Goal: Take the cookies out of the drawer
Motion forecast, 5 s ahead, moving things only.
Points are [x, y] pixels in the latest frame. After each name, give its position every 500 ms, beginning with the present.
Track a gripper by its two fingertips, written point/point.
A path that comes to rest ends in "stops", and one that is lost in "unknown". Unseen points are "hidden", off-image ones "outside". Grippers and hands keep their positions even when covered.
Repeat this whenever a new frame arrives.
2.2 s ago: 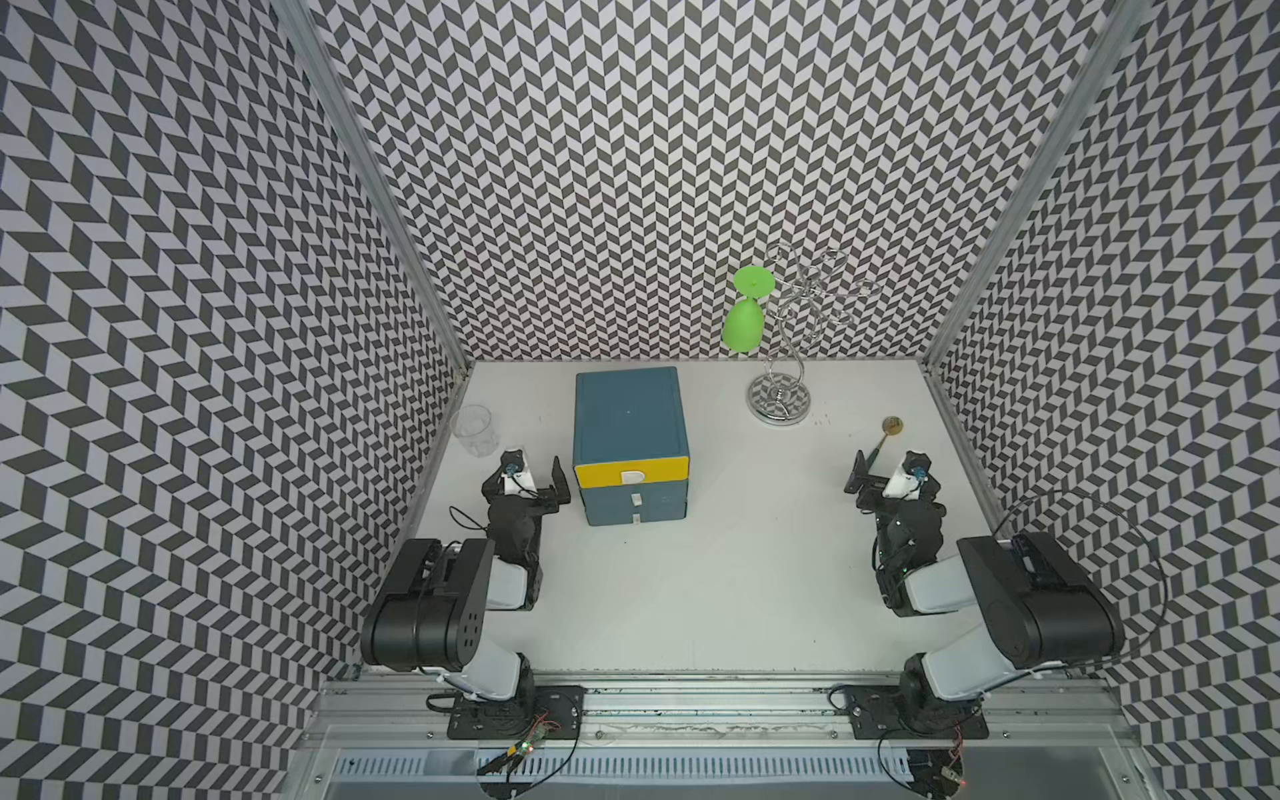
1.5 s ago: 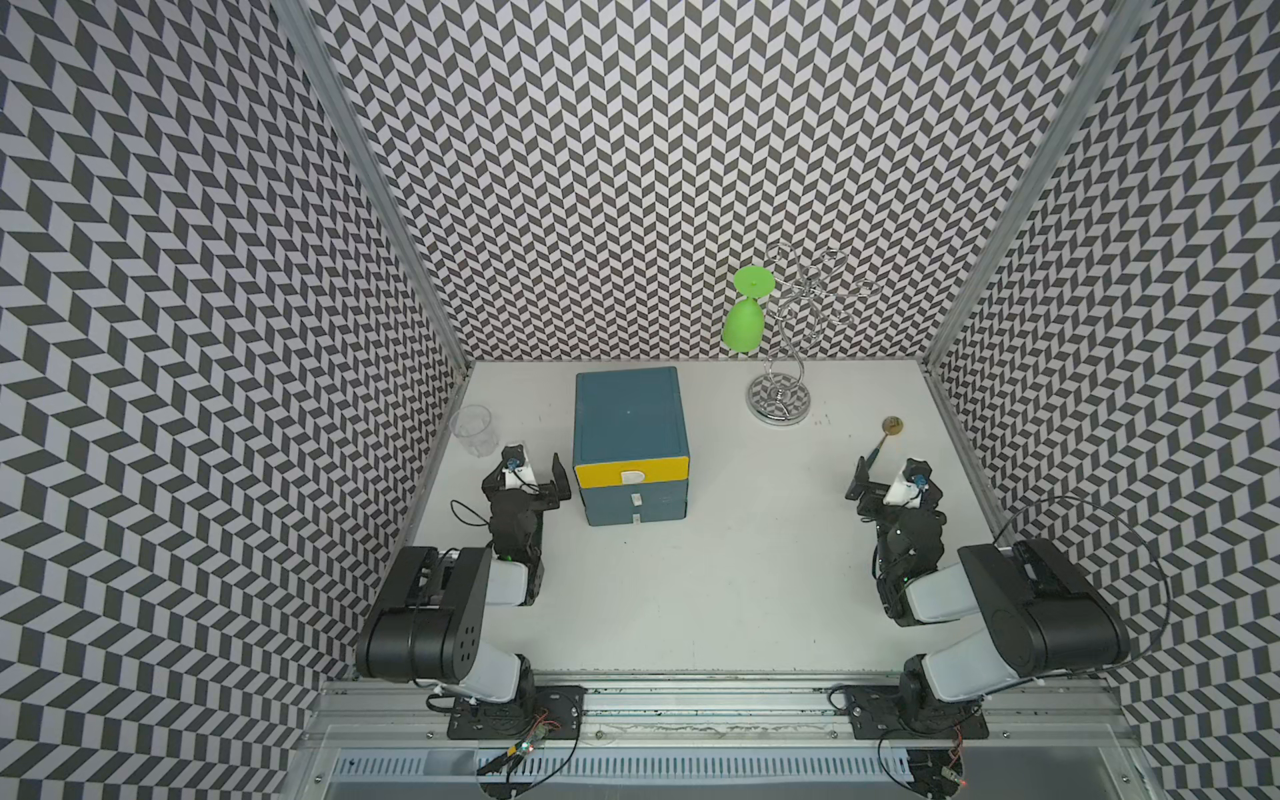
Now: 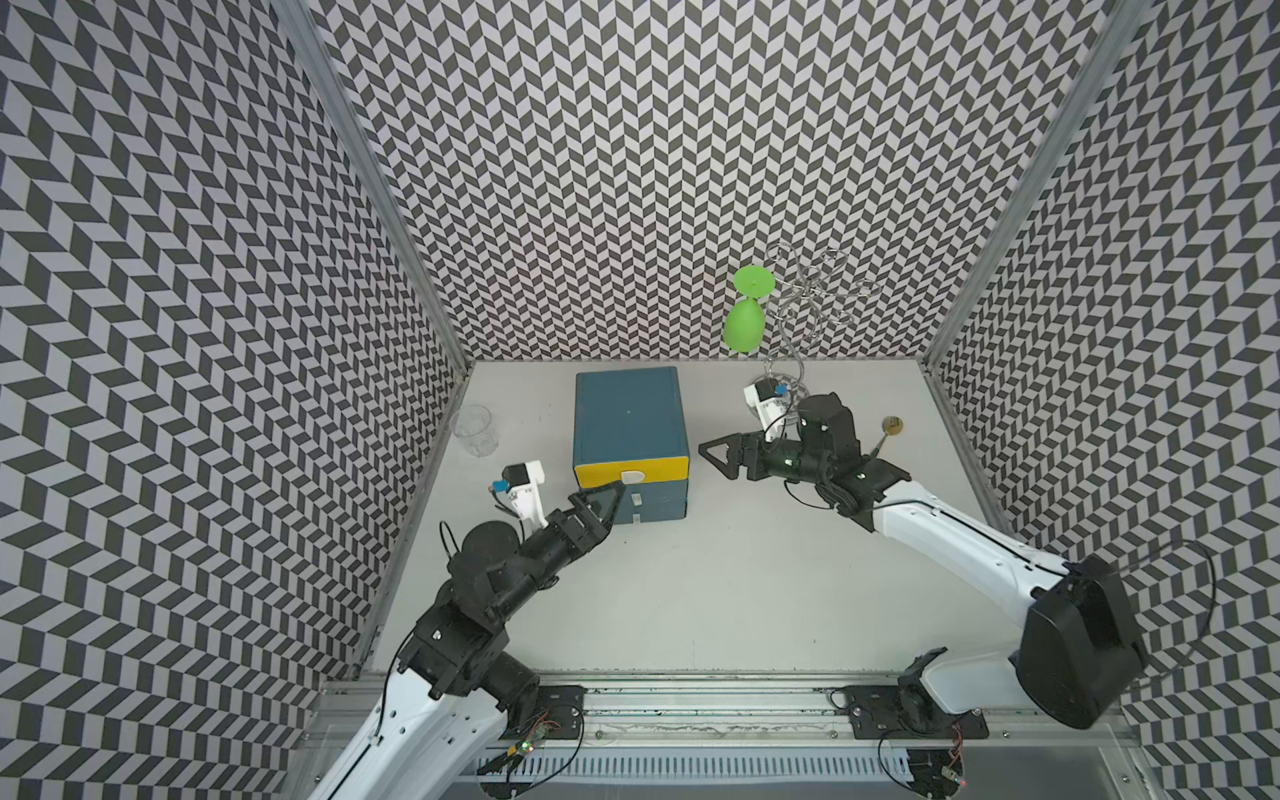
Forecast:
robot's left gripper: [599, 503]/[622, 483] [584, 381]/[635, 375] [589, 385]/[638, 388] [589, 397]/[637, 403] [593, 406]/[640, 413] stops
robot's right gripper: [698, 450]/[726, 445] [691, 560]/[702, 559] [659, 519]/[657, 529] [659, 460]/[656, 471] [660, 451]/[664, 463] [654, 462]/[655, 476] [640, 457]/[642, 476] [636, 448]/[640, 470] [633, 446]/[638, 467] [637, 440]/[642, 460] [638, 443]/[641, 455]

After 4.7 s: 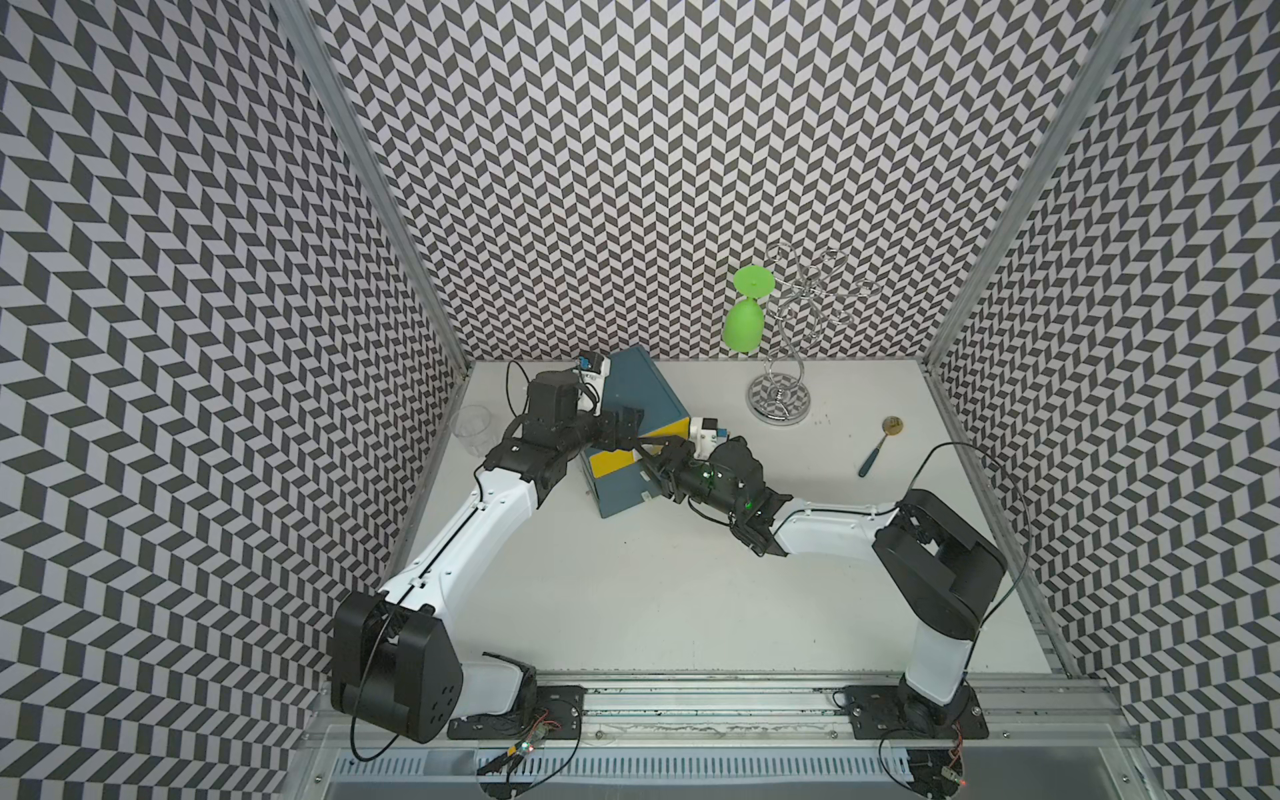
yellow drawer: [630, 420] [630, 420] [635, 431] [649, 456] [657, 469] stops
green cookie packet: hidden hidden [644, 450] [654, 466] [664, 481] [666, 486] [666, 486] [666, 486] [666, 486] [666, 486] hidden
green cookie packet: hidden hidden [670, 438] [680, 451] [690, 465] [694, 470] [694, 470] [694, 470] [694, 470] hidden hidden
green cookie packet: hidden hidden [614, 462] [624, 478] [634, 495] stops
robot's left gripper: [595, 407]/[641, 416] [595, 407]/[641, 415] [595, 407]/[641, 415] [595, 407]/[641, 415] [595, 406]/[642, 413] [594, 406]/[642, 412] [589, 402]/[638, 403] [588, 432]/[631, 434] [609, 497]/[643, 493] stops
robot's right gripper: [636, 440]/[641, 457] [638, 443]/[641, 455] [648, 458]/[651, 470] [668, 492]/[670, 503] [677, 504]/[679, 515] [678, 508]/[680, 520] [684, 520]/[693, 538] [689, 442]/[713, 441] [645, 460]/[675, 443] [641, 466]/[672, 441] [650, 482]/[678, 456]

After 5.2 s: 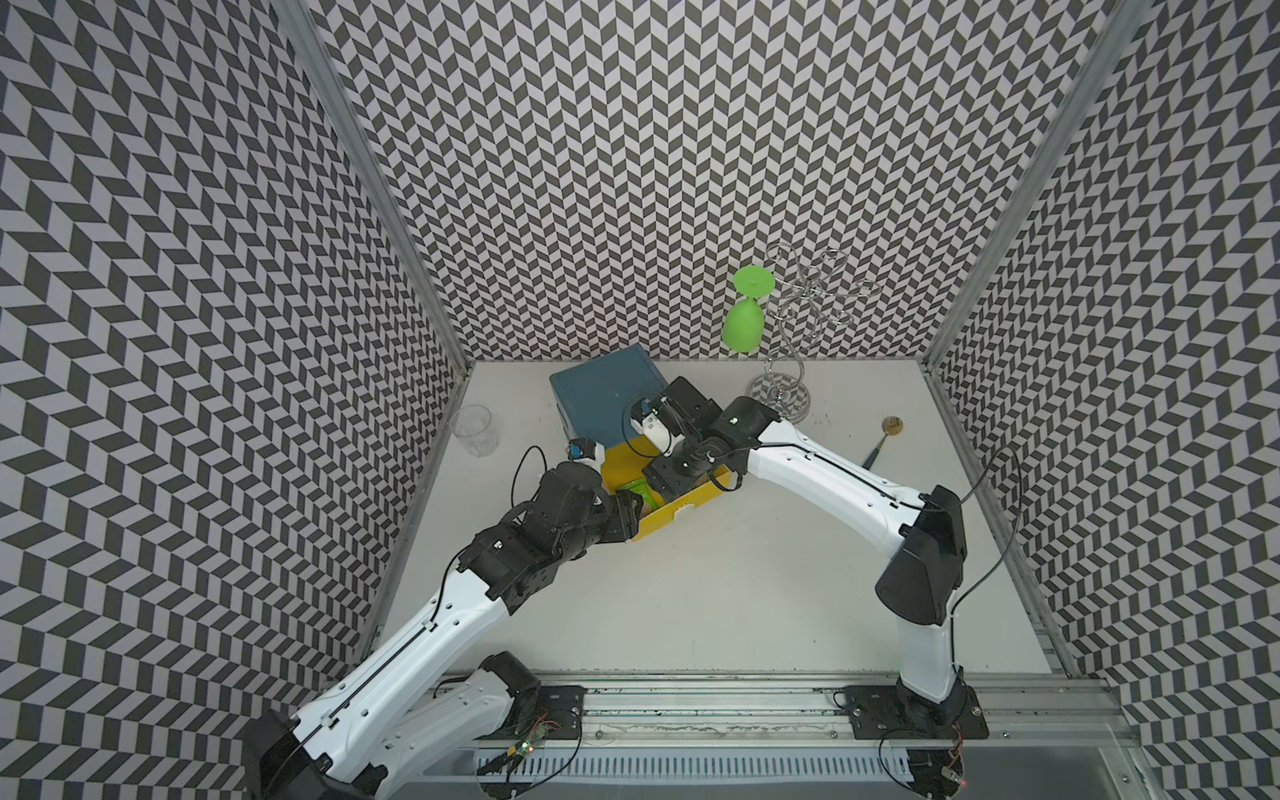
robot's right gripper: [651, 485]/[680, 459] [648, 490]/[678, 463] [648, 476]/[666, 461] [653, 471]/[664, 461] [656, 453]/[665, 447] [653, 475]/[683, 452] [659, 487]/[688, 464] [658, 486]/[683, 466] [662, 474]/[677, 463] [659, 467]/[673, 457] [660, 446]/[674, 437]

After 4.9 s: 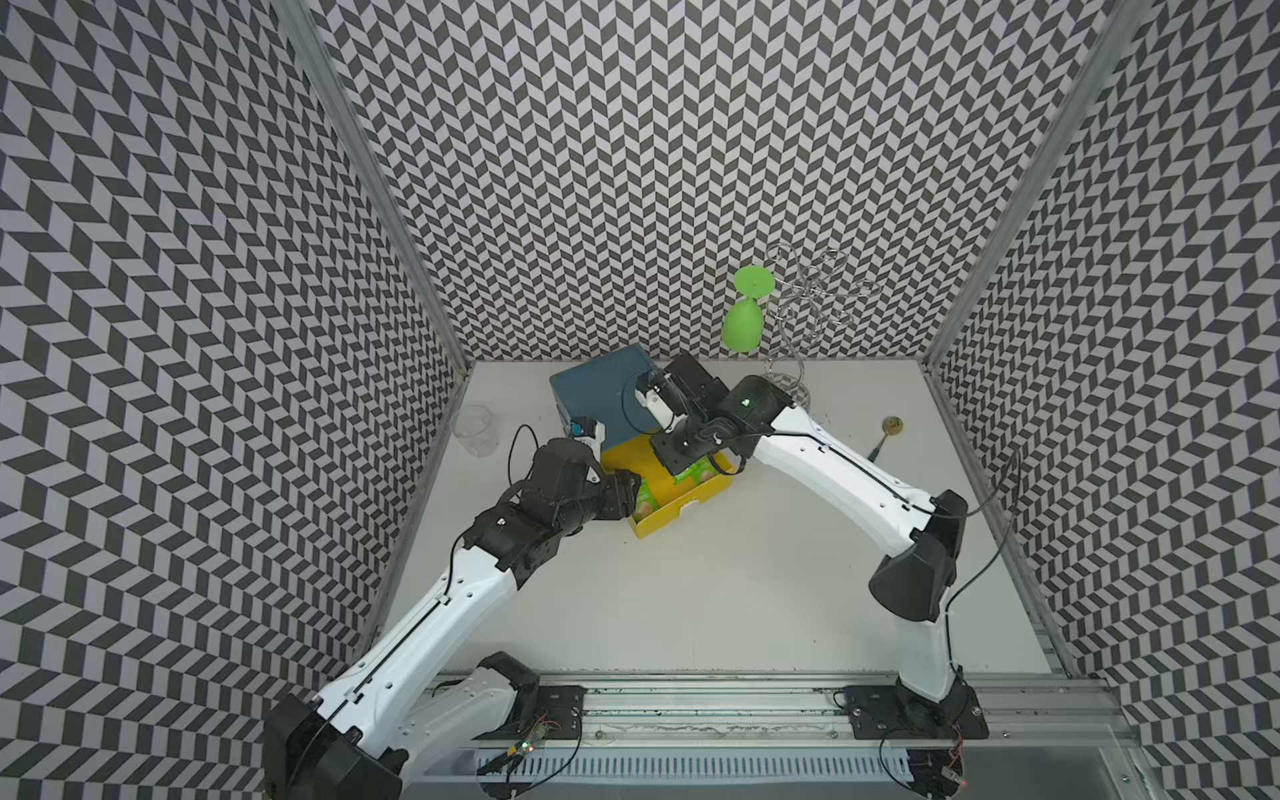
green cookie packet: [684, 472] hidden [840, 438] [843, 446] hidden hidden hidden hidden [844, 446] [844, 446] hidden
robot's right gripper: [660, 453]/[674, 443] [703, 398]/[719, 392] [826, 410]/[841, 410] [829, 426]/[857, 429] [722, 392]/[760, 380] [684, 425]/[721, 405] [671, 459]/[705, 437] [675, 461]/[708, 439] [682, 465]/[709, 446] [685, 457]/[694, 451] [682, 439]/[685, 437]

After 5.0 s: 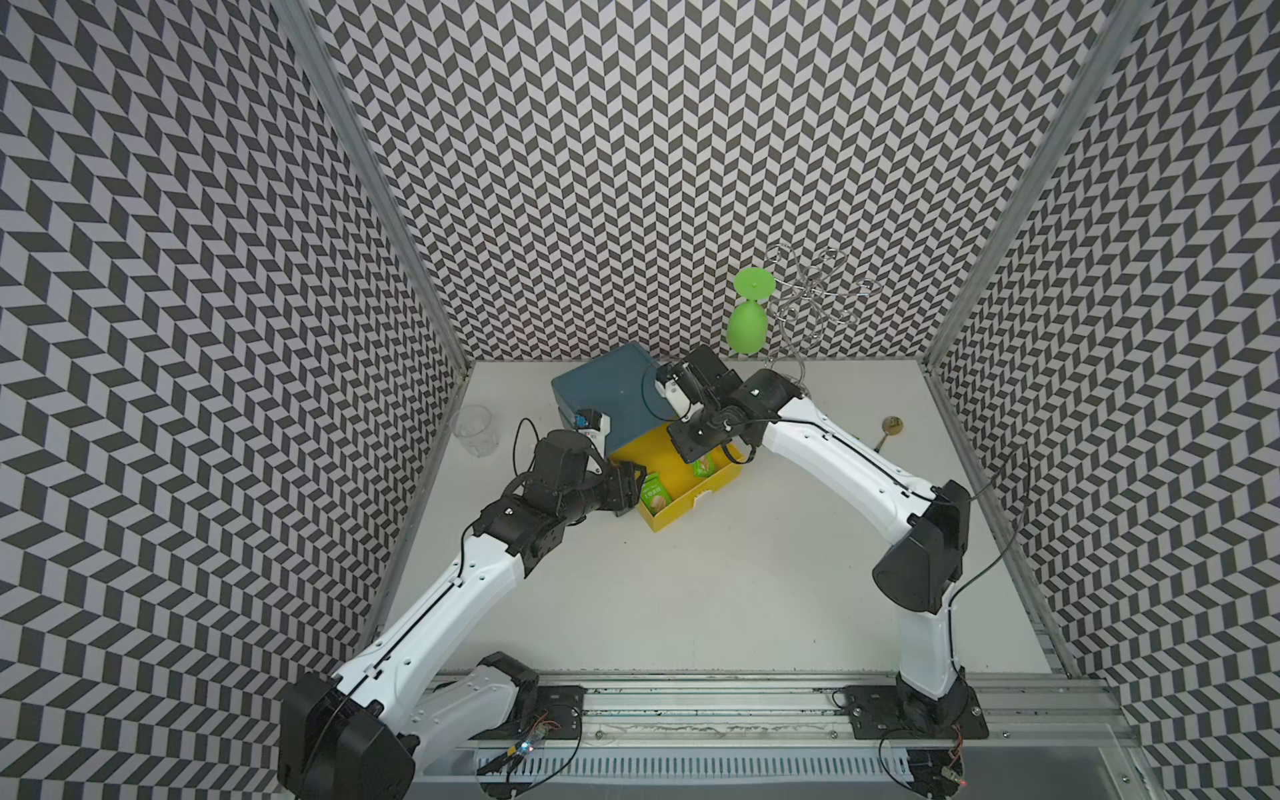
yellow drawer: [674, 464] [674, 464] [674, 464] [674, 464] [674, 464] [674, 462] [674, 461] [674, 460] [660, 468] [643, 475] [640, 476]
green cookie packet: [704, 464] [758, 440] [812, 416] [812, 446] [812, 470] [809, 471] [807, 472] [806, 472] [806, 472] hidden hidden
green cookie packet: [654, 492] [655, 492] [656, 492] [656, 492] [656, 492] [655, 490] [654, 489] [653, 486] [633, 492] [609, 500] hidden
robot's left gripper: [613, 470]/[646, 470] [613, 471]/[647, 471] [614, 471]/[648, 471] [614, 471]/[648, 471] [613, 471]/[648, 470] [612, 463]/[650, 463] [605, 448]/[647, 450] [598, 440]/[640, 441] [595, 443]/[637, 445] [599, 452]/[638, 457] [611, 486]/[652, 492]
robot's right gripper: [682, 439]/[685, 437] [686, 412]/[687, 410] [803, 380]/[806, 380] [806, 436]/[808, 436] [798, 449]/[812, 447] [787, 435]/[812, 434] [725, 438]/[749, 429] [717, 439]/[736, 430] [702, 450]/[714, 444] [685, 470]/[691, 467] [685, 469]/[691, 467]

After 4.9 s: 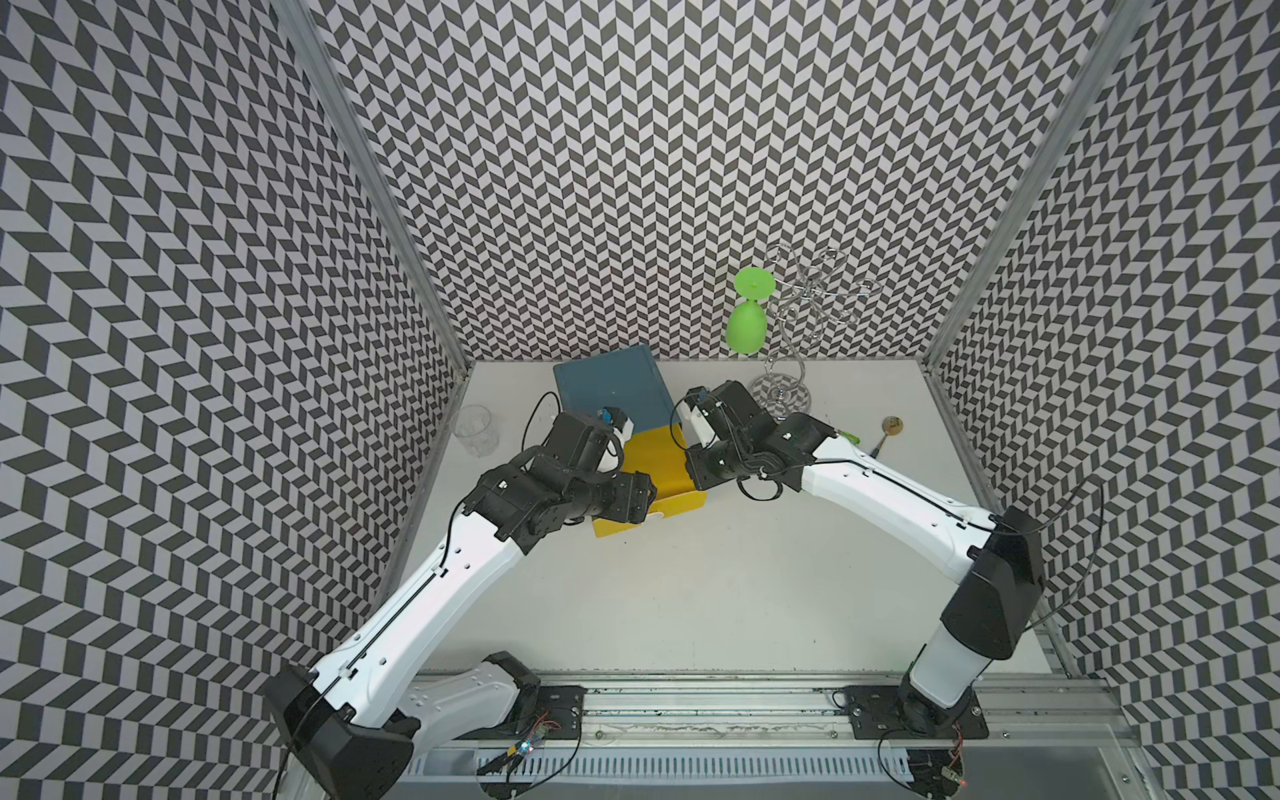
teal drawer cabinet: [614, 424] [614, 424] [614, 424] [602, 428] [592, 429] [594, 426] [591, 428] [588, 429] stops
yellow drawer: [640, 476] [640, 476] [640, 476] [631, 484] [624, 488] stops
robot's left gripper: [613, 483]/[654, 491] [608, 489]/[652, 483] [598, 491]/[643, 474] [591, 504]/[637, 489] [589, 517]/[617, 510] [588, 509]/[613, 504] [599, 504]/[599, 504] [606, 491]/[606, 491] [602, 486]/[615, 483] [591, 508]/[623, 502] [590, 507]/[623, 501]

